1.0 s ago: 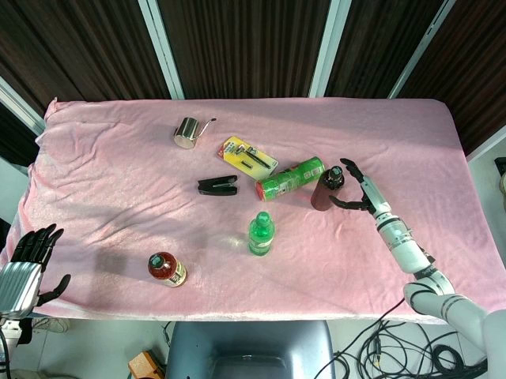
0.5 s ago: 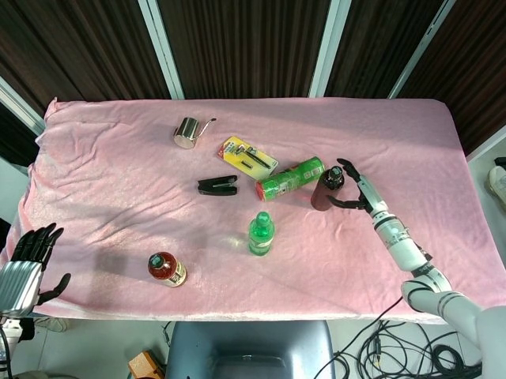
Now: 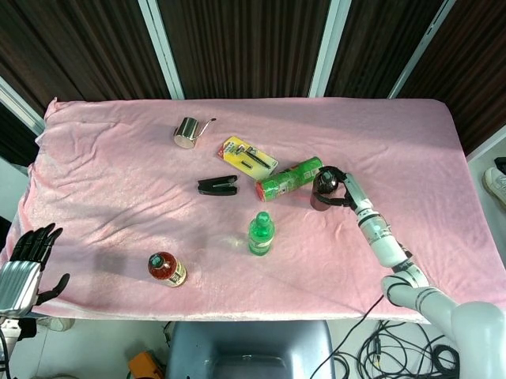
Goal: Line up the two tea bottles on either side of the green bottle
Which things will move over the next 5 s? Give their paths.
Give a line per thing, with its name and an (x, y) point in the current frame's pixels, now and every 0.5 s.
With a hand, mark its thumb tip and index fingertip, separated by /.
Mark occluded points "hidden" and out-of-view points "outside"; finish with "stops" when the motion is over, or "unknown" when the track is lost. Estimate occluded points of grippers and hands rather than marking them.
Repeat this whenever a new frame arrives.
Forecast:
dark red tea bottle: (324, 190) (322, 195) (303, 220) (297, 232) (296, 235) stops
left robot hand: (67, 275)/(62, 229) (63, 275)/(56, 229) (65, 276)/(59, 230) (64, 276)/(57, 230) (65, 276)/(59, 230) (66, 276)/(59, 231) (72, 279)/(67, 232) (108, 290)/(104, 240) (151, 284)/(148, 234) (176, 280)/(174, 247) (179, 269)/(183, 251)
right robot hand: (315, 193)/(319, 170) (311, 191)/(317, 179) (291, 222)/(294, 205) (283, 236)/(286, 218) (283, 239)/(286, 222) (284, 243)/(283, 212) (297, 254)/(299, 200) (362, 296)/(361, 241) (377, 312)/(376, 255) (383, 317)/(383, 259) (383, 317)/(382, 259)

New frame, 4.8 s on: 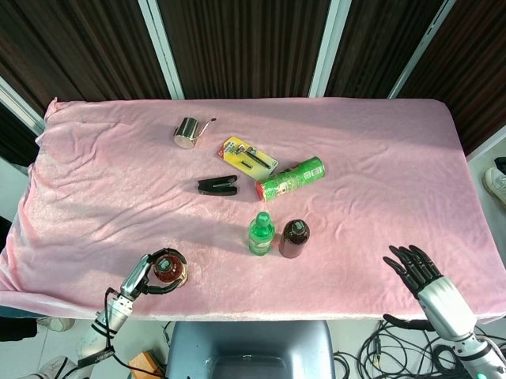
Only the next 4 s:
amber tea bottle with cream label: (171, 270) (166, 239) (192, 238) (214, 237) (219, 240) (218, 241) (210, 238) stops
left robot hand: (180, 280)/(185, 262) (177, 246)/(179, 228) (203, 246)/(205, 226) (225, 246)/(227, 224) (229, 248)/(232, 227) (229, 249)/(232, 218) (220, 246)/(219, 206) (193, 247)/(191, 203) (120, 249)/(110, 208)
right robot hand: (384, 316)/(383, 258) (381, 318)/(379, 260) (381, 319)/(378, 260) (381, 319)/(378, 260) (382, 318)/(379, 260) (382, 319)/(379, 260) (383, 319)/(379, 261) (379, 320)/(376, 261) (399, 300)/(404, 244)

